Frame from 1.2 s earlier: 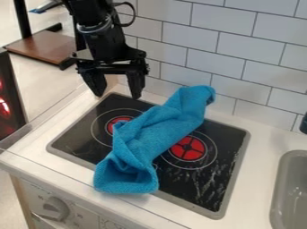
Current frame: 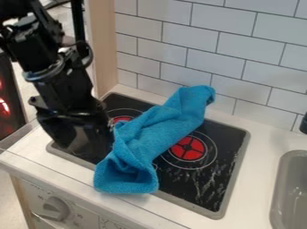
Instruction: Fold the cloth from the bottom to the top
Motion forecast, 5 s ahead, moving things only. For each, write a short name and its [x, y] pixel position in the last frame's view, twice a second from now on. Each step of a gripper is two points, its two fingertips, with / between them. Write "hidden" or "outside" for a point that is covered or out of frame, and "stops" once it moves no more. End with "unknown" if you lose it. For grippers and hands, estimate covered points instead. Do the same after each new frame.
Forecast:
blue cloth: [153, 138] [153, 138] [153, 138] [153, 138] [154, 138] [159, 130] [167, 119] [175, 115] [179, 115] stops
black robot gripper: [65, 147]/[98, 160] [75, 160]/[100, 167] [85, 172]/[101, 175] [95, 185]/[103, 183] [97, 185]/[103, 183] [107, 154]/[112, 152] [126, 113]/[133, 111] [148, 100]/[155, 98] [163, 100]/[171, 99] [163, 104]/[175, 103] [158, 107]/[177, 105]

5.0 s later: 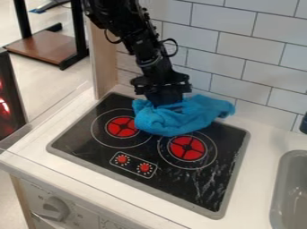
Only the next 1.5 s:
blue cloth: [179, 115] [172, 113] [171, 111] [169, 109]
black robot gripper: [158, 107]/[177, 105] [150, 101]/[182, 97] [152, 81]/[185, 79] [153, 65]/[187, 64]

